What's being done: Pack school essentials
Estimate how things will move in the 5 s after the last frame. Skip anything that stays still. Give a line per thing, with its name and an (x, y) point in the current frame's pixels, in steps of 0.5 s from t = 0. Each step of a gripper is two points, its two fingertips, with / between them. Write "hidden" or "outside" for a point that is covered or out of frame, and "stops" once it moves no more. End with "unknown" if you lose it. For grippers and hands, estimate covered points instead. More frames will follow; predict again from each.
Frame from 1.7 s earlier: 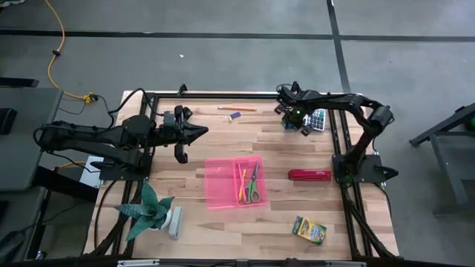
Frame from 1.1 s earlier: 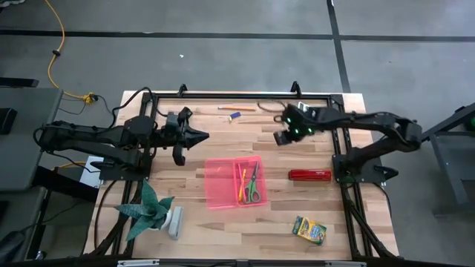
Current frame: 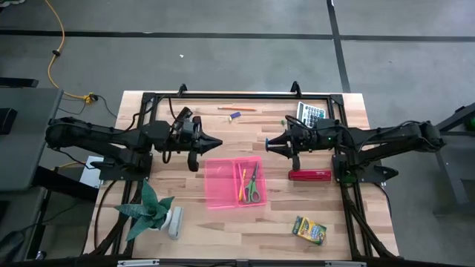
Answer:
blue eraser: (266, 145) (263, 148) (257, 154) (250, 166) stops
robot's left gripper: (223, 143)/(223, 143) (222, 143)/(222, 143) (213, 137)/(213, 137) (211, 135)/(211, 135) (211, 134)/(211, 134) (211, 134)/(211, 134) (212, 134)/(212, 134) (206, 136)/(206, 136) stops
robot's right gripper: (267, 148)/(266, 144) (267, 148)/(266, 144) (256, 157)/(256, 154) (250, 170)/(250, 167) (247, 169)/(247, 166) (248, 171)/(248, 165) (258, 169)/(257, 161) (263, 145)/(264, 136) (266, 138)/(267, 128) (265, 127)/(269, 120) (278, 117)/(285, 114)

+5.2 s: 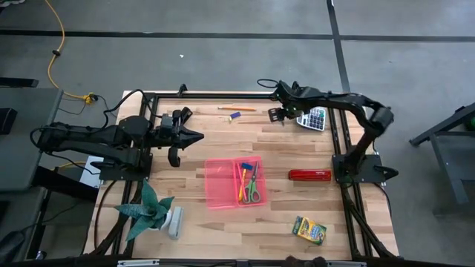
small green eraser cap: (283, 122) (283, 122) (283, 122) (278, 131) (273, 139) (269, 145) (266, 145) (258, 165) hidden (247, 176) (246, 178)
robot's right gripper: (279, 119)/(286, 117) (279, 123)/(285, 122) (281, 124)/(284, 123) (282, 124)/(283, 124) (273, 132)/(273, 132) (268, 146)/(268, 146) (268, 141)/(268, 141) (254, 171)/(254, 171) (246, 176)/(246, 176) (247, 179)/(247, 173) (265, 168)/(266, 162)

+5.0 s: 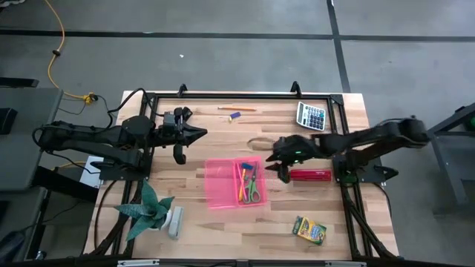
yellow crayon box: (310, 231) (310, 231) (310, 231) (310, 231) (310, 231) (310, 231) (309, 232) (308, 233) (308, 233) (301, 219) (281, 184)
robot's right gripper: (265, 168)/(266, 162) (273, 148)/(273, 140) (273, 148)/(273, 141) (274, 158)/(273, 151) (312, 212)/(314, 207) (313, 221)/(315, 215) (309, 225)/(311, 218) (310, 230)/(311, 223) (311, 230)/(312, 225) (312, 226)/(312, 225) (273, 183)/(273, 183)

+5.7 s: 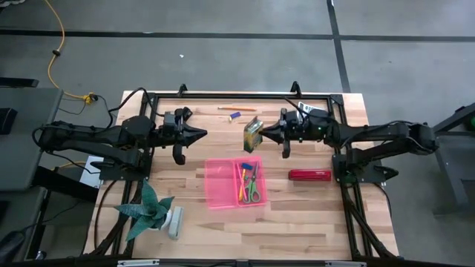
yellow crayon box: (253, 134) (251, 147) (251, 156) (251, 165) (257, 169) (261, 169) (262, 170) (264, 170) stops
pink plastic pencil case: (236, 182) (236, 182) (237, 182) (239, 181) (244, 180) (247, 179) stops
yellow mechanical pencil: (242, 185) (242, 185) (243, 184) (244, 183) (248, 182) (250, 182) stops
robot's right gripper: (259, 133)/(259, 133) (257, 140)/(257, 140) (256, 155)/(256, 155) (253, 163)/(253, 163) (259, 162)/(259, 162) (263, 163)/(263, 163) (270, 170)/(270, 165) (270, 163)/(270, 162) (252, 168)/(252, 168) (261, 162)/(261, 162) (256, 137)/(256, 137)

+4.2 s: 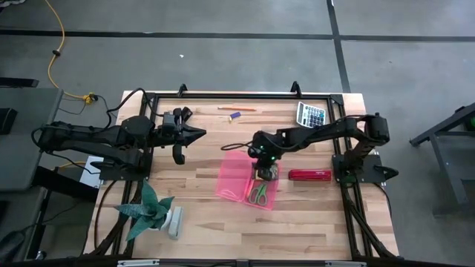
robot's right gripper: (255, 169)/(255, 169) (259, 158)/(259, 158) (261, 129)/(261, 129) (278, 130)/(278, 130) (278, 130)/(278, 130) (262, 117)/(262, 117) (251, 105)/(253, 102) (249, 109)/(251, 104) (252, 112)/(253, 107) (251, 113)/(251, 111) (253, 112)/(253, 112)

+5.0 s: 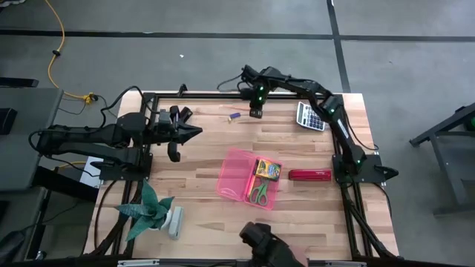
orange pencil: (238, 109) (240, 115) (254, 122) (260, 132) (261, 134) (260, 144) (259, 174) (255, 178) stops
robot's left gripper: (202, 130)/(202, 130) (203, 132)/(203, 132) (203, 137)/(203, 137) (209, 143)/(209, 143) (212, 146)/(212, 146) (212, 146)/(212, 146) (212, 145)/(212, 145) stops
robot's right gripper: (253, 112)/(253, 112) (253, 120)/(253, 120) (261, 139)/(261, 139) (266, 151)/(266, 151) (266, 151)/(266, 151) (265, 168)/(265, 168) (259, 194)/(259, 194) (252, 198)/(252, 198) (252, 195)/(252, 195) stops

